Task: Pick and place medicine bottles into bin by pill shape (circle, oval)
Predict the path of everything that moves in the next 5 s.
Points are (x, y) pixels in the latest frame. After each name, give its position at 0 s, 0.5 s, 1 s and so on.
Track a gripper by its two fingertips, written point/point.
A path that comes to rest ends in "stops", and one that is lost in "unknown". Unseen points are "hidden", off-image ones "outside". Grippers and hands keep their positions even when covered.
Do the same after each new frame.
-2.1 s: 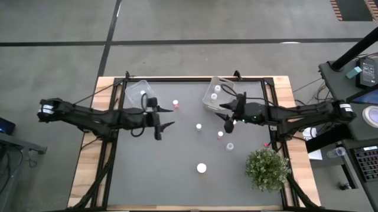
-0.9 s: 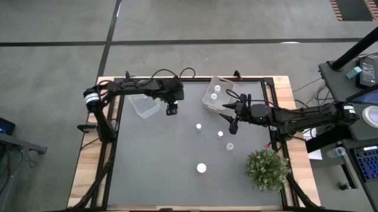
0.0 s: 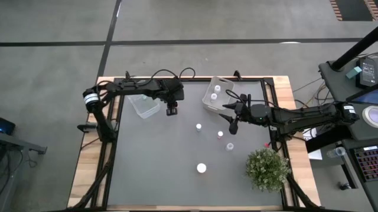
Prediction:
pink bottle with white cap: hidden (165, 100) hidden hidden hidden hidden hidden hidden hidden (148, 100) (148, 100)
robot's left gripper: (176, 100)/(176, 104) (164, 94)/(164, 98) (145, 92)/(147, 95) (146, 94)/(148, 97) (147, 96)/(148, 99) (146, 96)/(148, 99) (144, 94)/(147, 99) (156, 92)/(159, 97) (183, 106)/(185, 112) (196, 118)/(197, 125) (201, 123)/(201, 132)

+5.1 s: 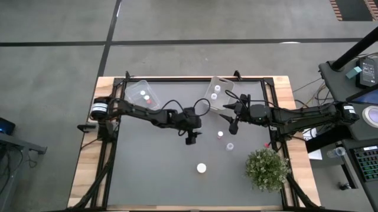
blue bottle with white cap: (199, 128) (198, 128) (197, 128) hidden hidden hidden hidden (195, 119) (194, 120) stops
robot's left gripper: (201, 124)/(201, 132) (199, 123)/(200, 131) (195, 126)/(198, 133) (195, 128)/(199, 134) (194, 129)/(198, 135) (195, 131)/(196, 133) (202, 120)/(203, 124) (196, 116)/(196, 120) (195, 118)/(195, 122) stops
robot's right gripper: (220, 113)/(222, 106) (220, 114)/(222, 106) (220, 114)/(222, 106) (220, 114)/(222, 106) (220, 114)/(222, 106) (220, 114)/(222, 106) (218, 117)/(220, 109) (205, 124)/(205, 115) (191, 128)/(190, 118) (190, 127)/(190, 119) (190, 125)/(190, 121)

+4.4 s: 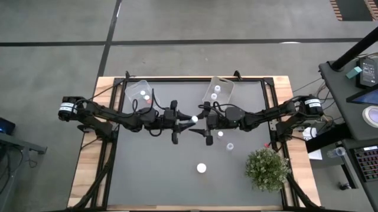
robot's left gripper: (195, 119)/(195, 123) (195, 120)/(195, 124) (195, 120)/(195, 124) (195, 121)/(195, 125) (195, 119)/(195, 129) (189, 121)/(189, 131) (197, 121)/(197, 131) (198, 116)/(199, 126) stops
robot's right gripper: (190, 128)/(190, 119) (190, 125)/(190, 120) (190, 125)/(190, 121) (190, 125)/(190, 122) (190, 126)/(189, 122) (194, 128)/(194, 125) stops

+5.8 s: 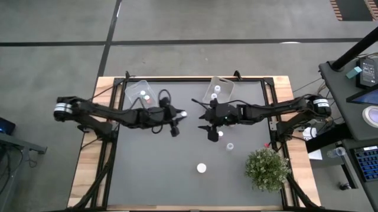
blue bottle with white cap: (182, 115) (151, 101) (145, 101) (139, 101) (139, 100) hidden hidden hidden hidden hidden hidden
robot's left gripper: (185, 112)/(186, 116) (152, 97)/(155, 100) (145, 97)/(148, 100) (137, 97)/(140, 99) (137, 96)/(140, 97) (138, 97)/(141, 98) (140, 97)/(143, 98) (140, 97)/(144, 99) (139, 97)/(145, 99) (138, 95)/(144, 98) (146, 91)/(151, 95)
robot's right gripper: (197, 126)/(198, 118) (197, 126)/(198, 118) (197, 126)/(198, 118) (197, 126)/(198, 118) (197, 126)/(198, 118) (197, 126)/(198, 118) (197, 126)/(198, 118) (197, 126)/(198, 118) (197, 126)/(198, 118) (197, 126)/(198, 119) (204, 133)/(206, 127)

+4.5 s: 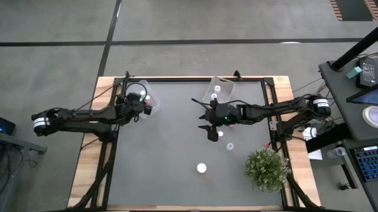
robot's left gripper: (138, 95)/(144, 98) (146, 91)/(151, 95) (158, 94)/(161, 100) (161, 97)/(163, 102) stops
robot's right gripper: (197, 126)/(198, 119) (204, 133)/(206, 127) (217, 133)/(221, 127) (223, 143)/(226, 138) (224, 152)/(228, 146) (225, 152)/(229, 147) (224, 151)/(229, 146) (225, 151)/(230, 145) (226, 150)/(229, 146) (226, 148)/(229, 144) (216, 122)/(219, 118)

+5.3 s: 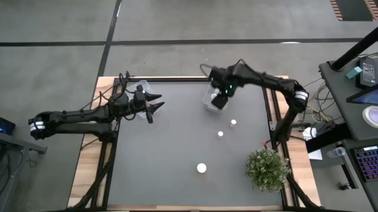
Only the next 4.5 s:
robot's left gripper: (162, 96)/(164, 102) (162, 96)/(164, 102) (162, 96)/(164, 102) (162, 96)/(164, 102) (162, 96)/(164, 102) (162, 96)/(164, 102) (163, 99)/(165, 105) (165, 106)/(166, 112) (171, 111)/(172, 117) (179, 111)/(180, 118)
robot's right gripper: (219, 101)/(222, 97) (221, 90)/(224, 87) (221, 89)/(223, 86) (221, 90)/(223, 87) (220, 91)/(224, 86) (217, 90)/(221, 85) (209, 111)/(212, 105) (205, 142)/(206, 134) (203, 167)/(201, 158) (202, 169)/(201, 160)

